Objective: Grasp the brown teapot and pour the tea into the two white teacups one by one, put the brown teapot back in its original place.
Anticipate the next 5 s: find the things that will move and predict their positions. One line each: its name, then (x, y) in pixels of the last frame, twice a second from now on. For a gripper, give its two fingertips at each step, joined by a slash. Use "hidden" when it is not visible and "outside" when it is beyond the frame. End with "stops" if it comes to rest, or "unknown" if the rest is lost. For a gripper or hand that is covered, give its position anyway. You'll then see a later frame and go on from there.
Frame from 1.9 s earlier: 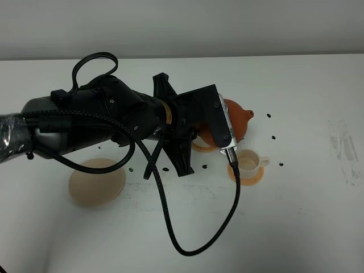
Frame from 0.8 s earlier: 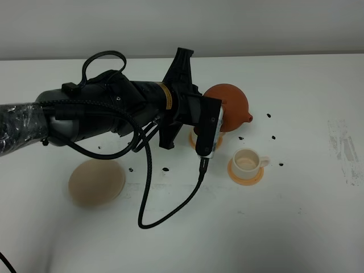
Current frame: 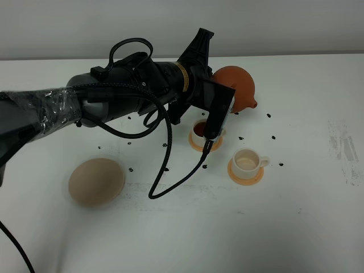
brown teapot: (231, 89) (227, 104) (228, 113) (226, 118) (225, 118) (227, 120) (229, 120) (231, 120) stops
black robot gripper: (207, 75)/(204, 81) (205, 89)/(201, 95) (207, 96)/(203, 101) (207, 99)/(202, 104) (209, 97)/(204, 102) (212, 99)/(207, 103) (215, 99)/(209, 103) (217, 98)/(212, 102) (220, 98)/(214, 102) (222, 98)/(216, 101) (222, 99)/(216, 102)

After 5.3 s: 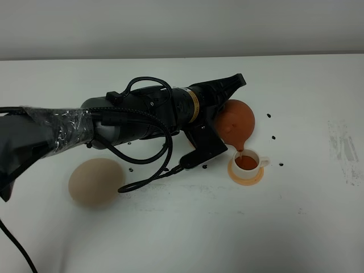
brown teapot: (233, 122) (235, 121) (237, 121) (237, 121) (237, 121) (239, 120) (242, 118) (239, 121) (231, 126) (223, 132) (219, 157)
black robot gripper: (223, 99)/(217, 102) (225, 98)/(219, 102) (227, 98)/(221, 101) (230, 97)/(224, 100) (232, 97)/(225, 99) (236, 96)/(229, 97) (240, 95)/(233, 96) (236, 98)/(229, 100) (217, 108)/(213, 112) (199, 118)/(196, 124) (190, 148)/(188, 155)

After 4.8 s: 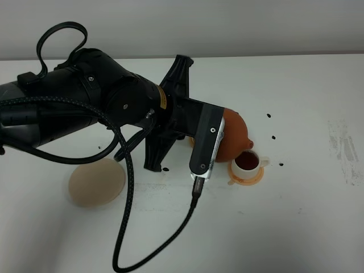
brown teapot: (219, 135) (218, 180) (213, 207) (173, 184) (119, 173) (77, 180) (80, 176) (86, 174) (91, 177) (95, 178) (95, 178)
black robot gripper: (190, 123)/(188, 130) (189, 175)/(188, 181) (186, 205)/(186, 212) (144, 190)/(146, 196) (92, 189)/(97, 194) (53, 205)/(59, 208) (59, 200)/(65, 202) (65, 198)/(71, 201) (70, 201)/(76, 204) (70, 198)/(83, 205) outside

